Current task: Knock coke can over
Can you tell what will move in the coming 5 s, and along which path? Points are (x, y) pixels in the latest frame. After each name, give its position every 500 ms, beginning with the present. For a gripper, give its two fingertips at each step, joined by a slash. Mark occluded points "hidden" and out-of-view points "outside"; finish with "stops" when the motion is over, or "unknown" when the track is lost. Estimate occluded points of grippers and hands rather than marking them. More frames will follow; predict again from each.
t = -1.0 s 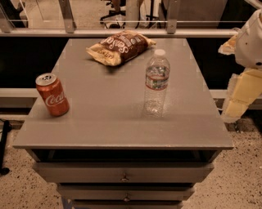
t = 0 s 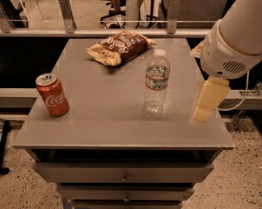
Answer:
red coke can: (52, 95) (52, 95) (52, 95) (52, 95) (52, 95) (52, 95) (52, 95) (52, 95) (52, 95) (52, 93) (53, 89)
robot gripper: (196, 123)/(192, 54) (180, 111)/(177, 42) (163, 98)/(162, 31) (131, 107)/(133, 41) (108, 112)/(113, 49) (93, 115)/(98, 54) (76, 116)/(83, 60) (62, 114)/(69, 63) (48, 110)/(57, 65) (45, 106)/(54, 73) (47, 101)/(54, 78)

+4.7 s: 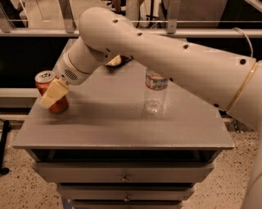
red coke can: (52, 92) (54, 88) (63, 76) (72, 62) (79, 67) (86, 77) (92, 84) (94, 84) (96, 82) (96, 79) (95, 73)
robot gripper: (43, 105)/(53, 75) (49, 99)/(55, 80) (59, 87)/(64, 72) (71, 74)/(75, 59) (81, 77)/(83, 62) (89, 86)/(88, 71) (96, 93)/(93, 77) (98, 92)/(95, 76) (102, 95)/(99, 68) (106, 96)/(102, 58) (111, 93)/(108, 48)

